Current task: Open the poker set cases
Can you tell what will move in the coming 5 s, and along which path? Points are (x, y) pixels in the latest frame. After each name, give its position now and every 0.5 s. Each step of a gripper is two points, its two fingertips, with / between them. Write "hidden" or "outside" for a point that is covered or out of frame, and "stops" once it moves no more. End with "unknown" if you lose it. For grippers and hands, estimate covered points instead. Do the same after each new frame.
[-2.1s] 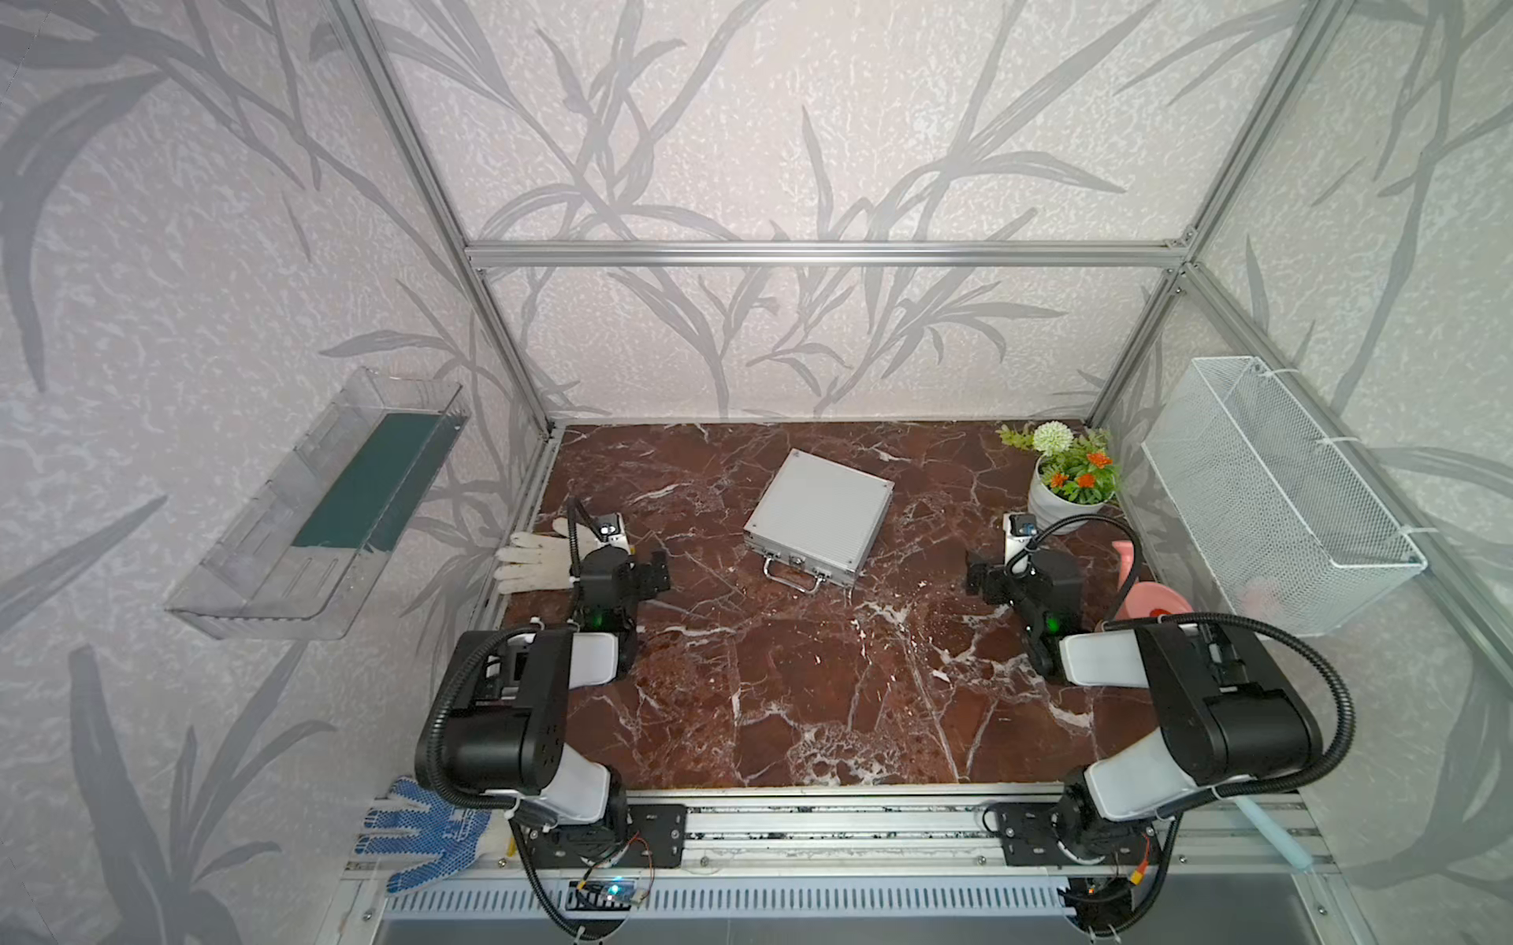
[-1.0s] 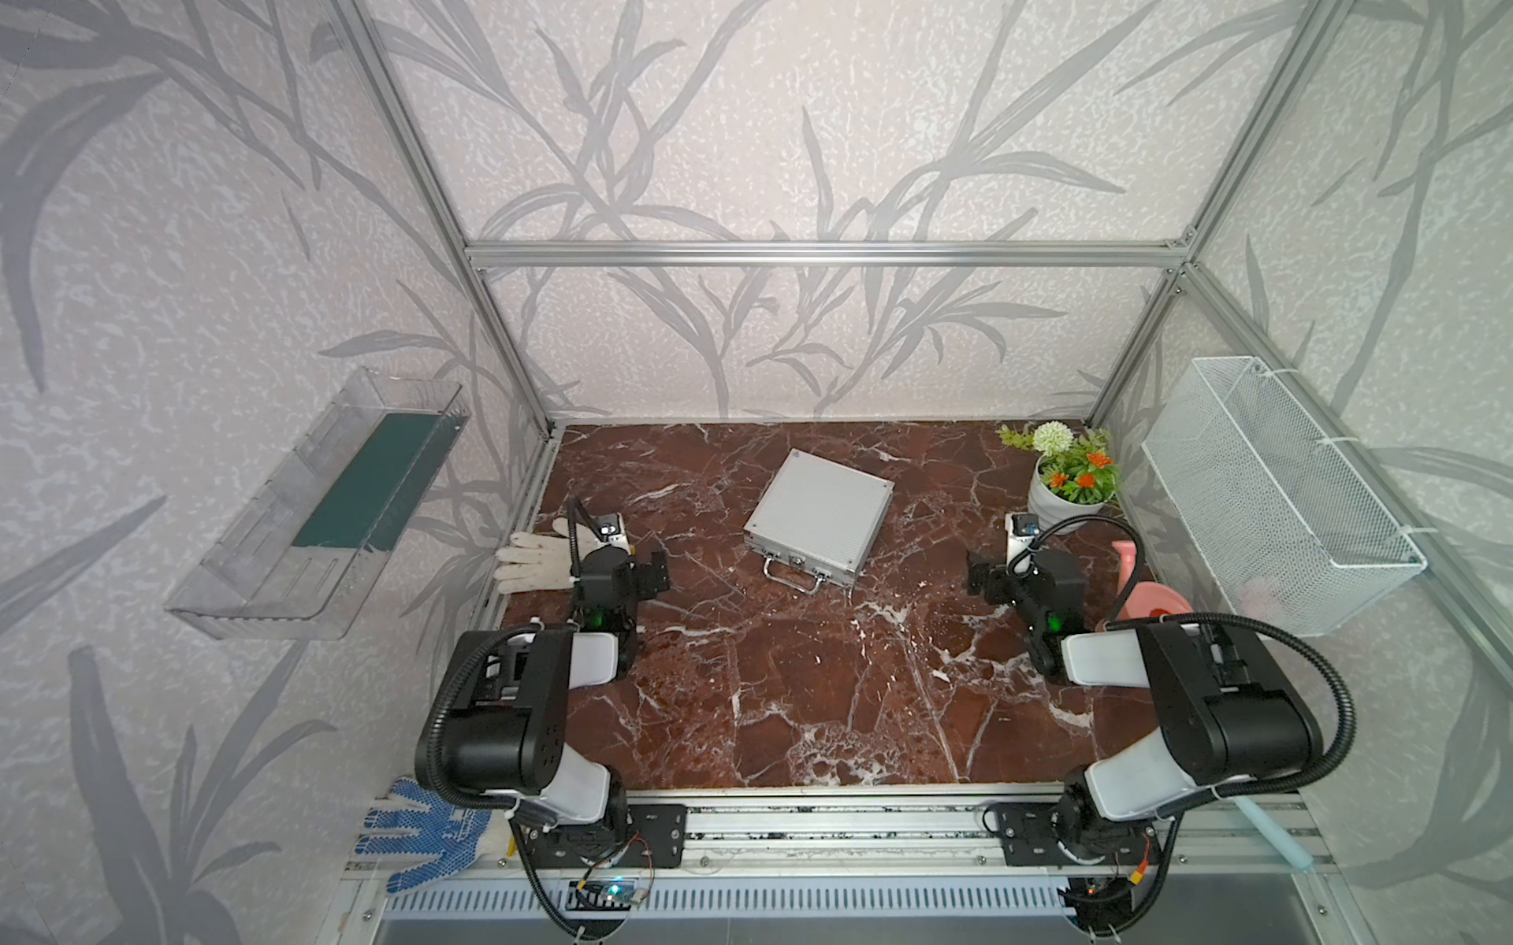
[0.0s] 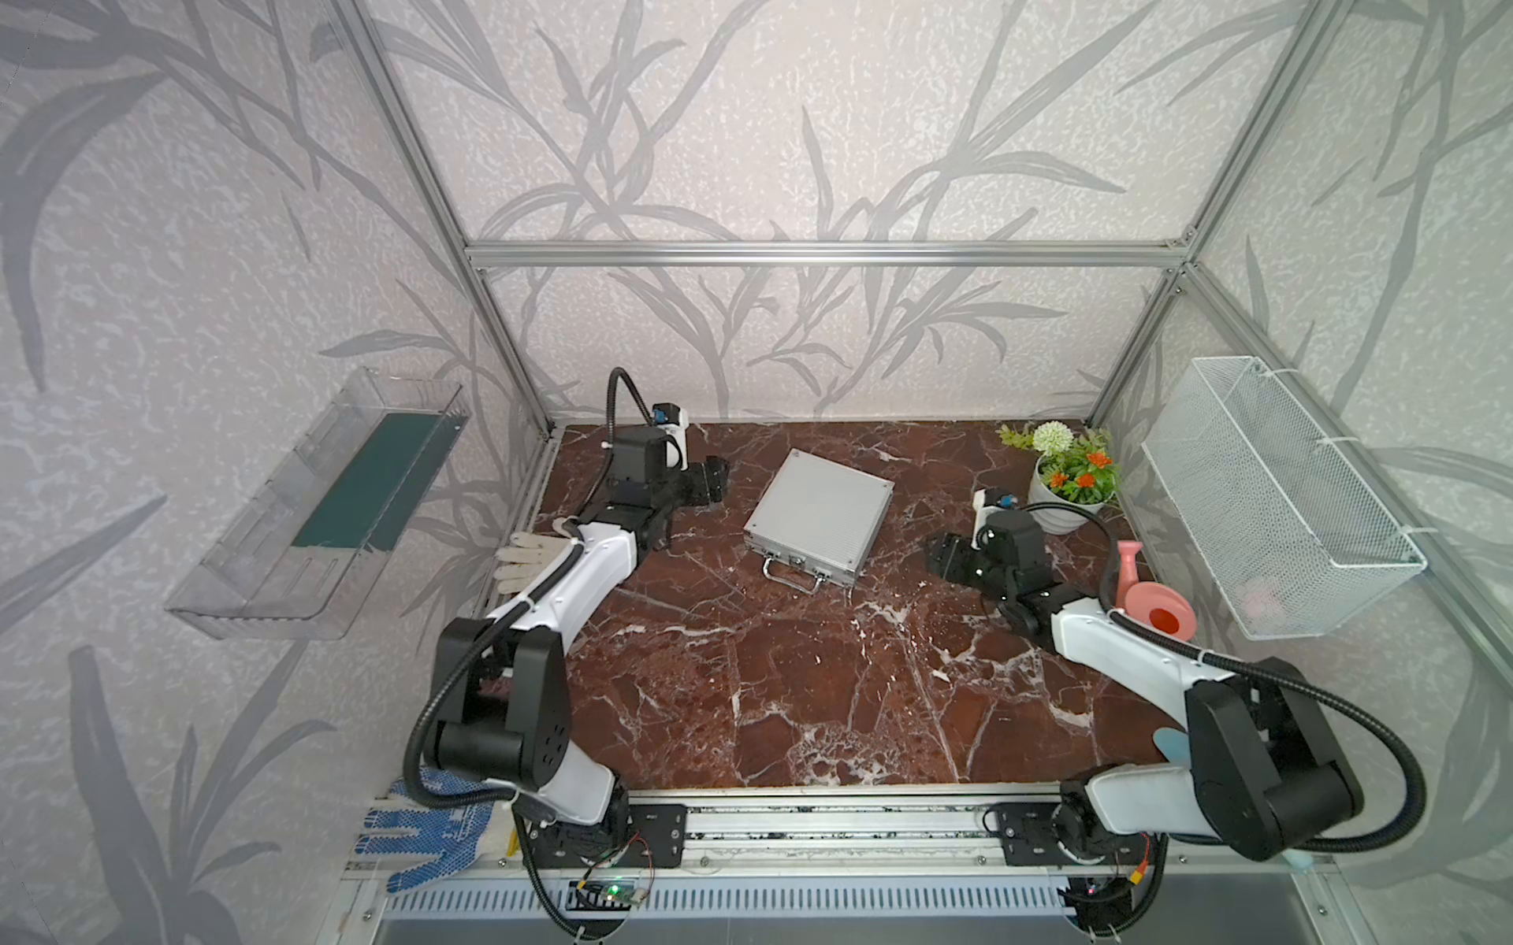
left gripper: (721, 461)/(721, 491) (747, 481)/(751, 504) (766, 497)/(772, 513) (769, 503)/(773, 519) (786, 527)/(790, 541) (798, 535)/(804, 550) (790, 495)/(793, 511) (811, 500)/(816, 514) (812, 496)/(816, 511) (815, 498)/(820, 512) (810, 510)/(814, 524)
right gripper: (931, 541)/(929, 565) (889, 541)/(888, 562) (857, 539)/(857, 558) (857, 530)/(857, 549) (870, 514)/(870, 530) (876, 505)/(876, 519) (881, 517)/(881, 532) (886, 547)/(886, 561) (882, 586)/(883, 600) (862, 576)/(864, 590) (855, 573)/(858, 587)

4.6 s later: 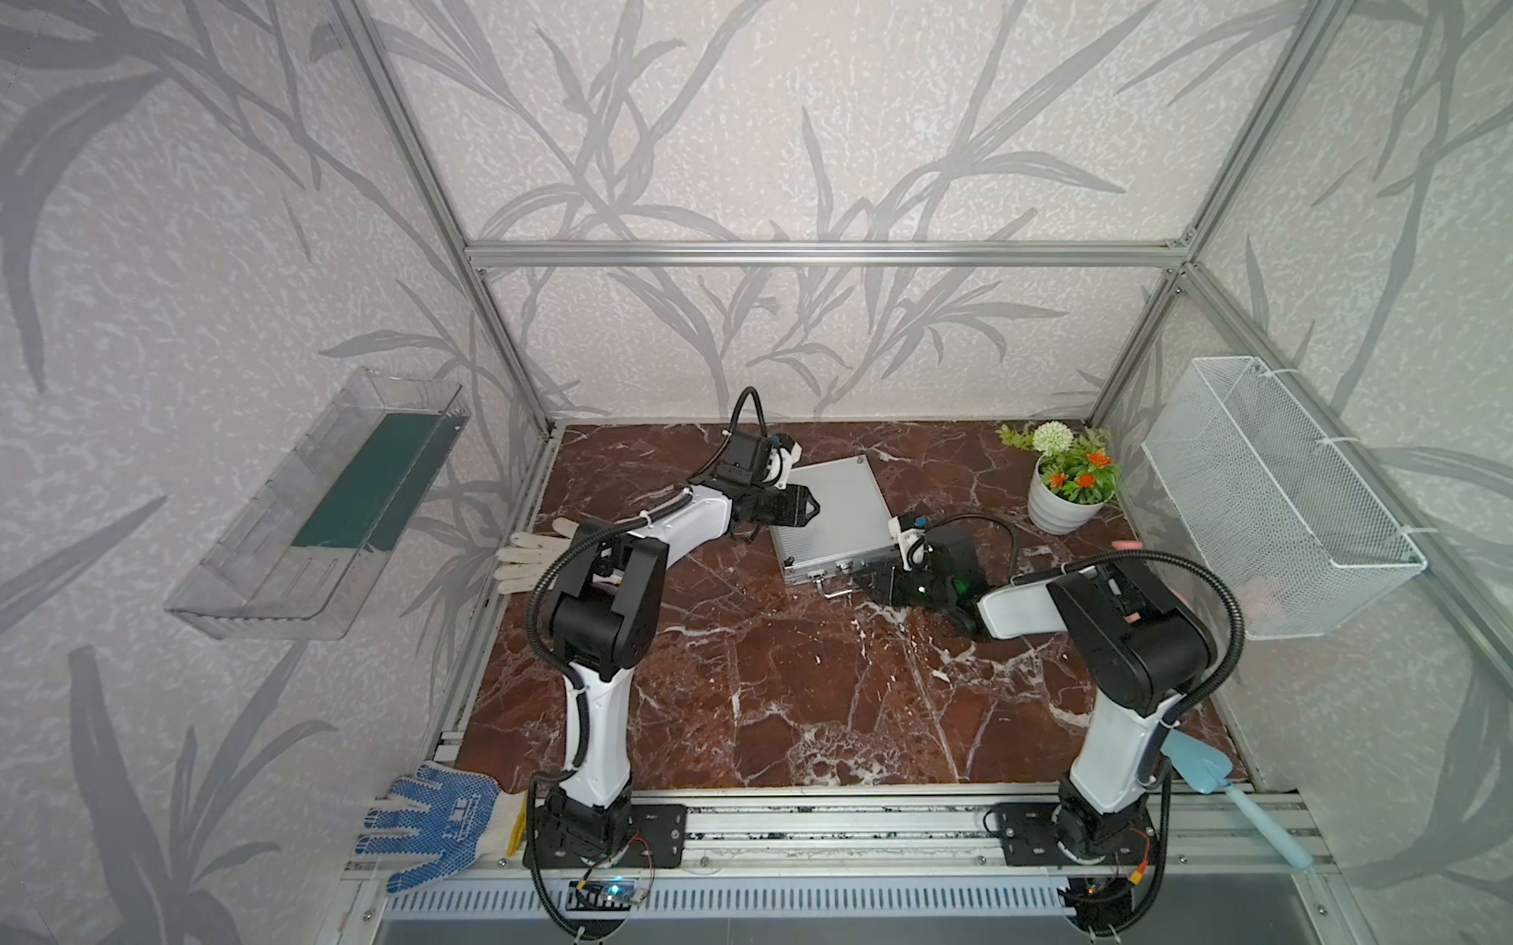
left gripper: (816, 498)/(820, 513) (808, 513)/(812, 527) (798, 543)/(801, 557) (794, 584)/(797, 596) (813, 577)/(810, 586) stops
right gripper: (858, 574)/(860, 588) (854, 573)/(858, 587) (851, 572)/(856, 586) (851, 572)/(856, 586) (850, 572)/(855, 586) (847, 572)/(852, 586) (844, 570)/(849, 585) (847, 572)/(852, 586) (863, 582)/(866, 597) (872, 589)/(879, 606) (867, 610)/(873, 627)

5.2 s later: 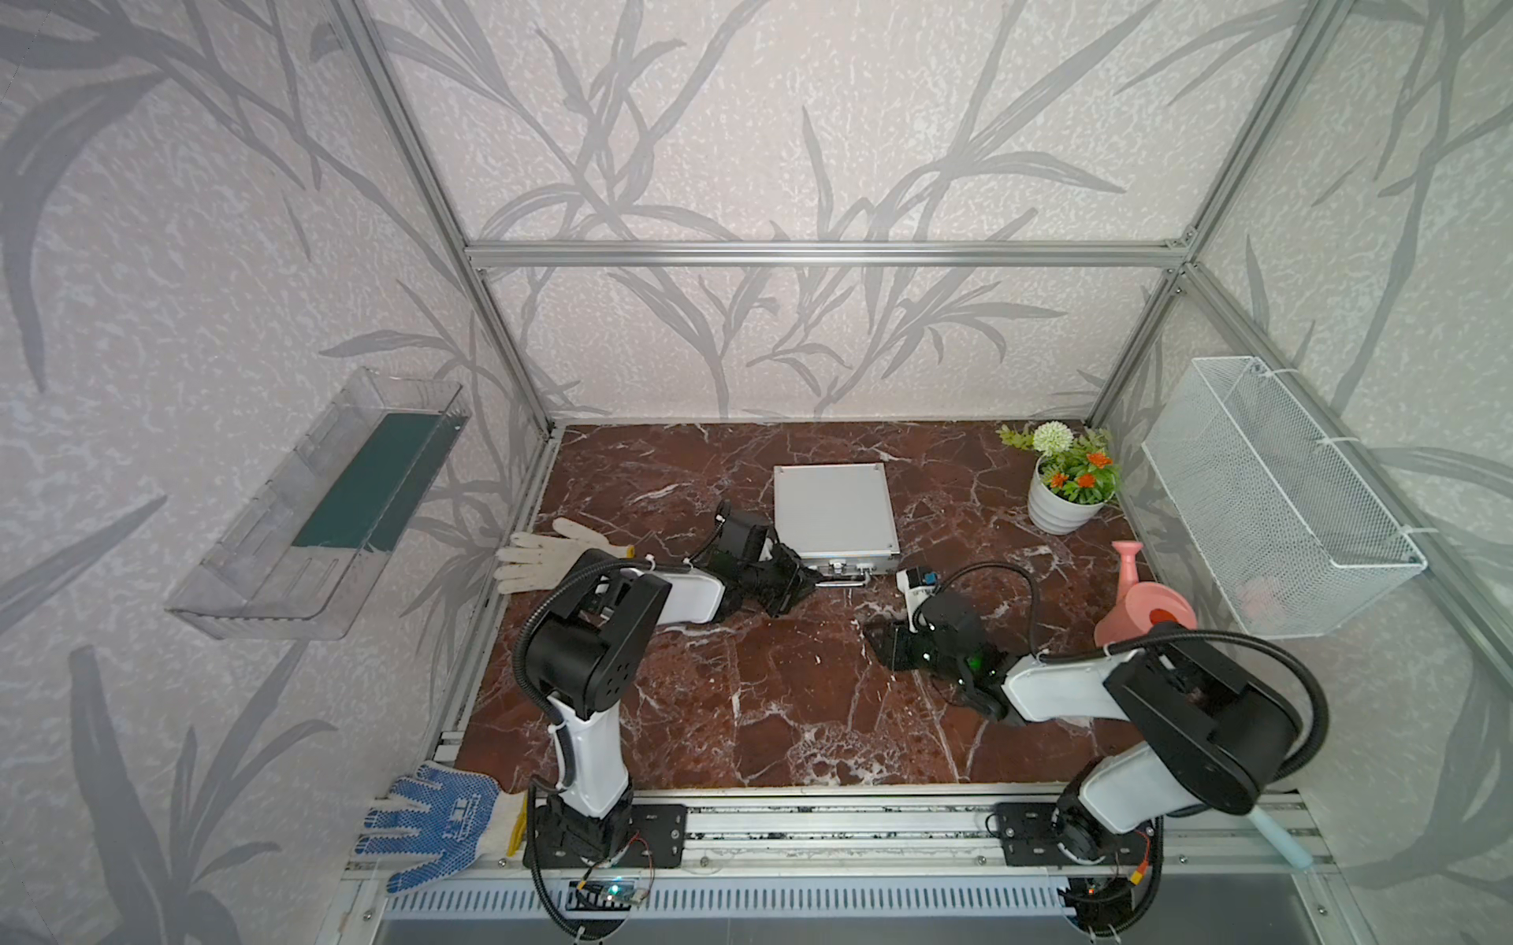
right gripper: (863, 624)/(868, 640) (849, 609)/(854, 625) (839, 591)/(845, 606) (837, 575)/(843, 589) (837, 565)/(842, 579) (844, 570)/(850, 584) (850, 571)/(854, 584) (848, 558)/(847, 572) stops

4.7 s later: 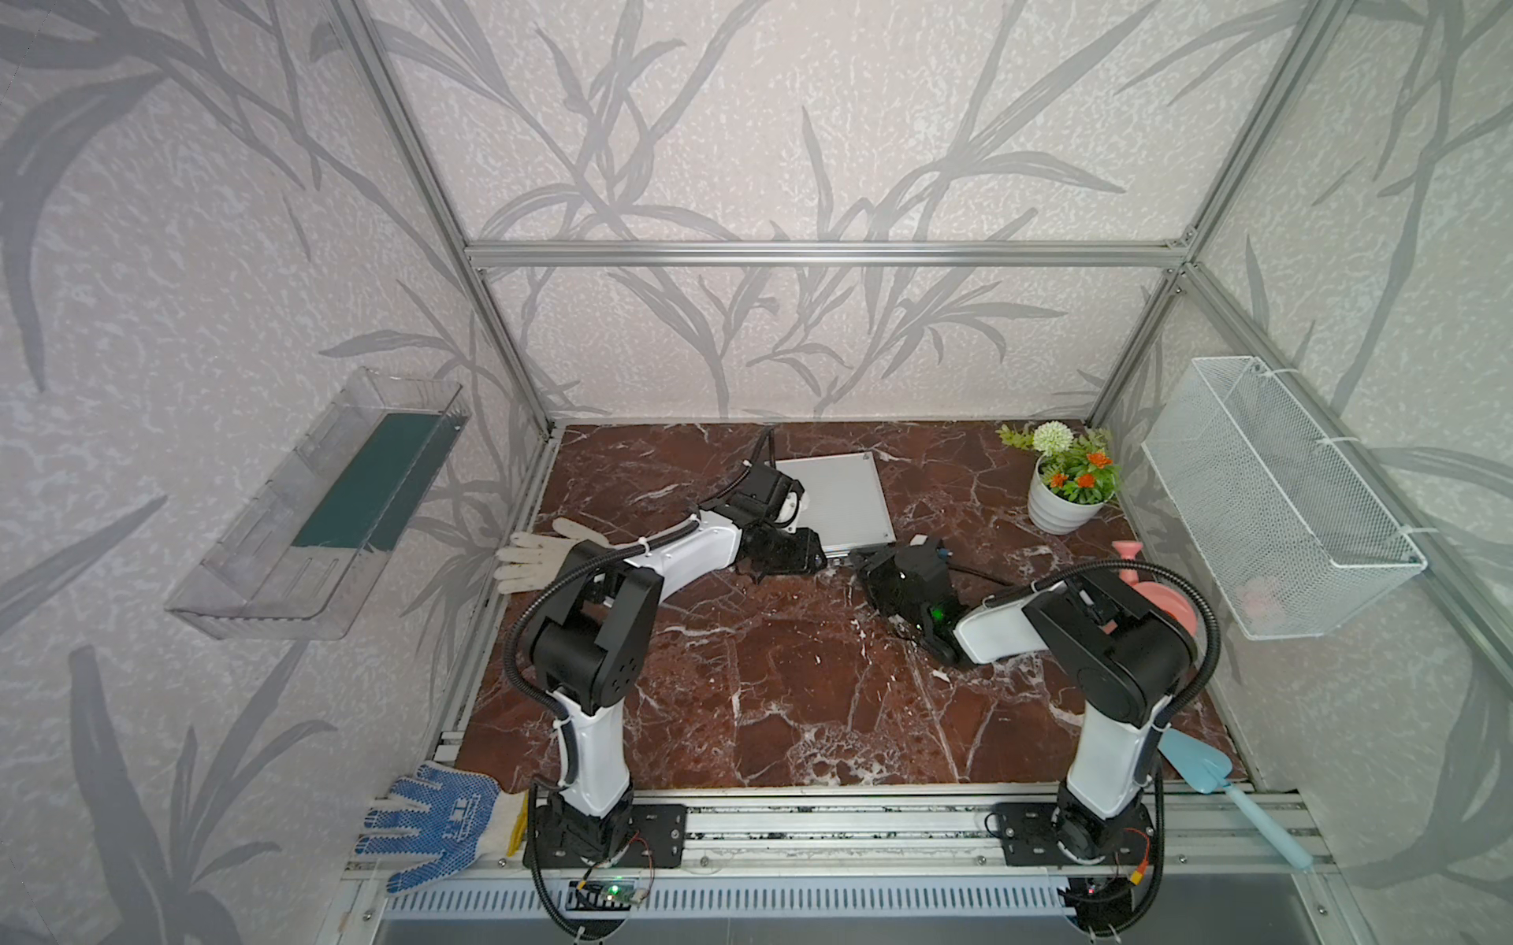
silver aluminum poker case: (832, 510) (831, 506) (830, 501) (827, 498) (827, 498) (829, 494) (829, 489) (822, 483) stops
right gripper: (853, 550)/(856, 565) (857, 559)/(858, 573) (860, 567)/(860, 581) (864, 554)/(864, 569) (868, 547)/(868, 561) (870, 529)/(871, 543) (886, 524)/(889, 538) (885, 534)/(889, 548) (885, 522)/(887, 539) (882, 514)/(885, 537) (867, 519)/(874, 538)

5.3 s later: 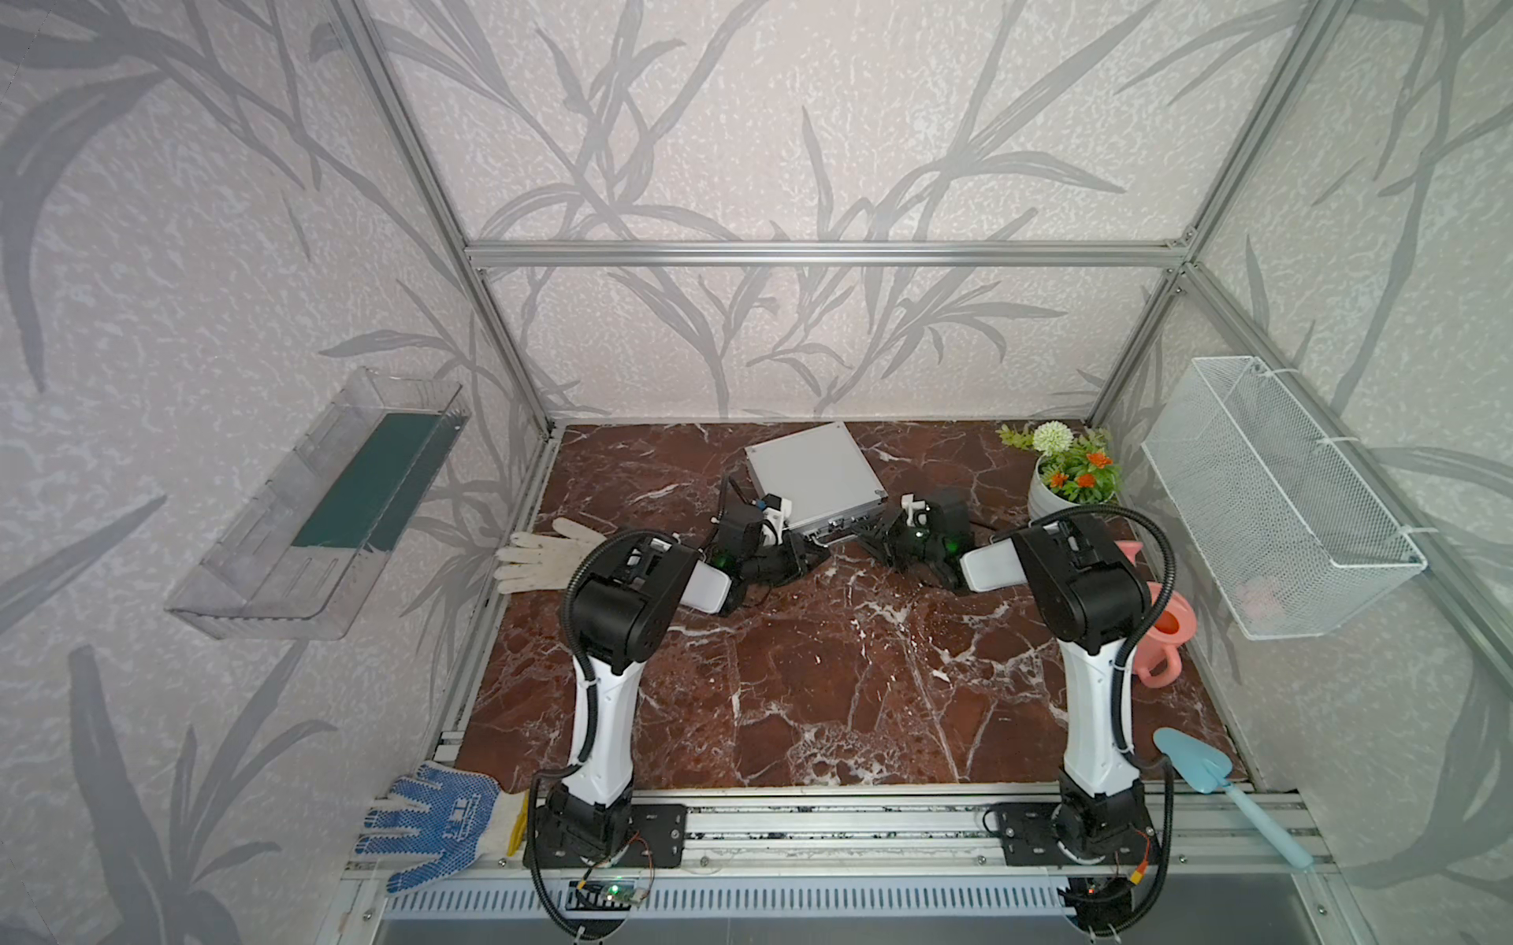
silver aluminum poker case: (816, 482) (813, 482) (811, 482) (806, 486) (802, 493) (799, 499) (797, 501) (795, 499) (789, 502) (769, 511) (759, 515)
left gripper: (830, 548)/(825, 558) (810, 561)/(810, 573) (795, 567)/(793, 583) (803, 578)/(796, 598) (809, 581)/(800, 603) (817, 570)/(809, 591) (826, 558)/(817, 576) (843, 546)/(831, 565) (850, 545)/(838, 564) (818, 555)/(806, 574) (798, 557)/(786, 576)

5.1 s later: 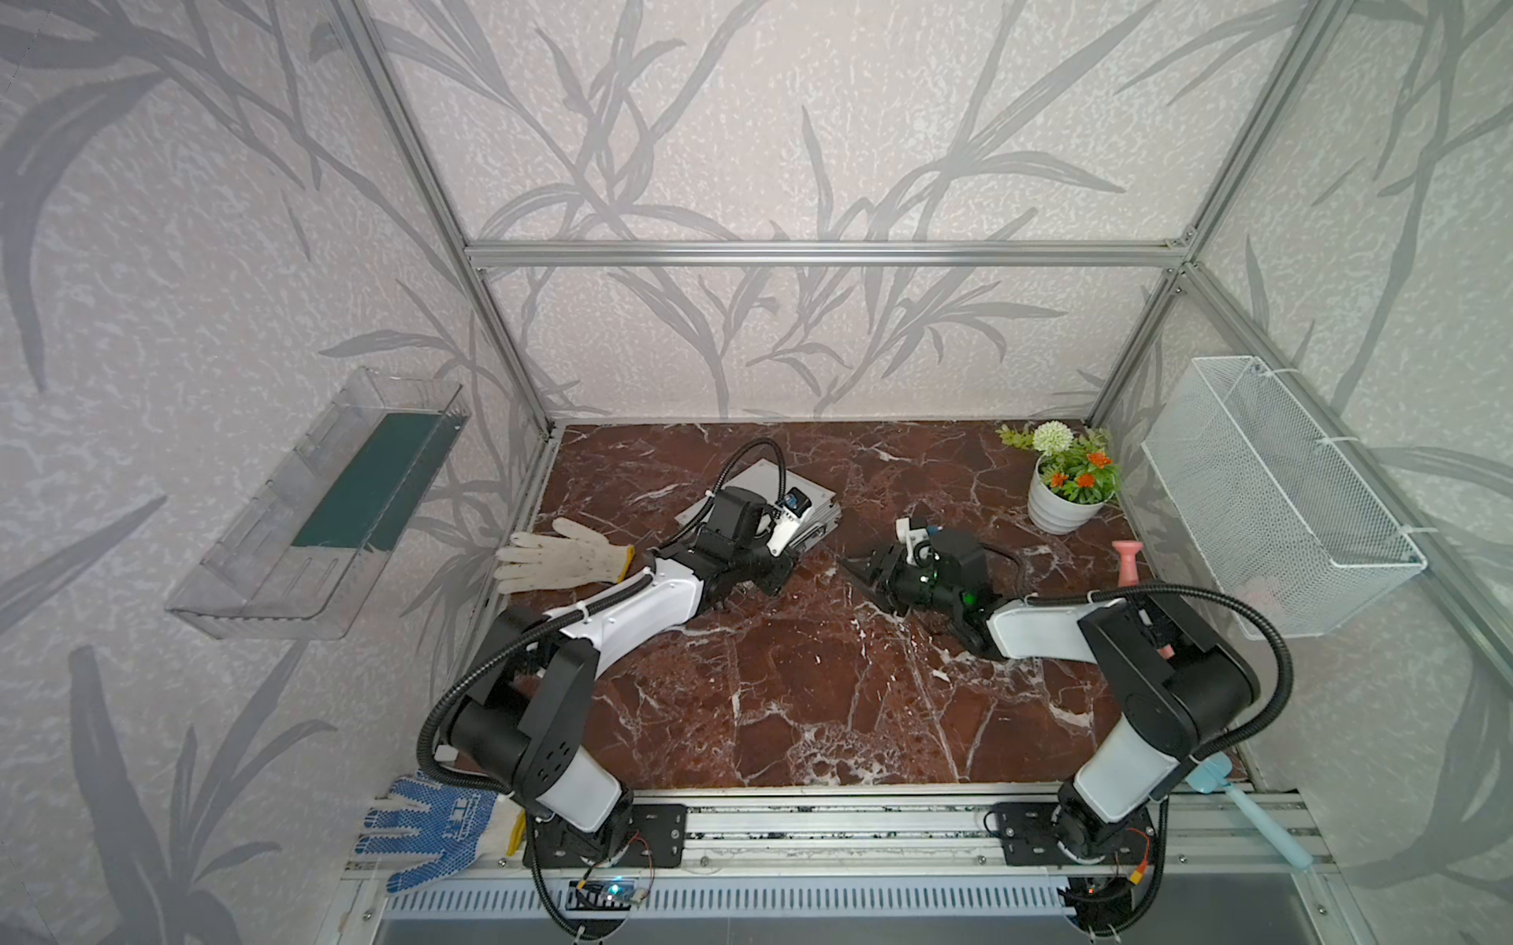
right gripper: (844, 562)/(860, 581) (830, 556)/(843, 575) (823, 550)/(835, 569) (817, 542)/(831, 563) (813, 542)/(827, 563) (811, 545)/(825, 566) (811, 546)/(825, 567) (813, 541)/(827, 562) (811, 543)/(828, 562) (821, 542)/(835, 561) (837, 529)/(849, 548)

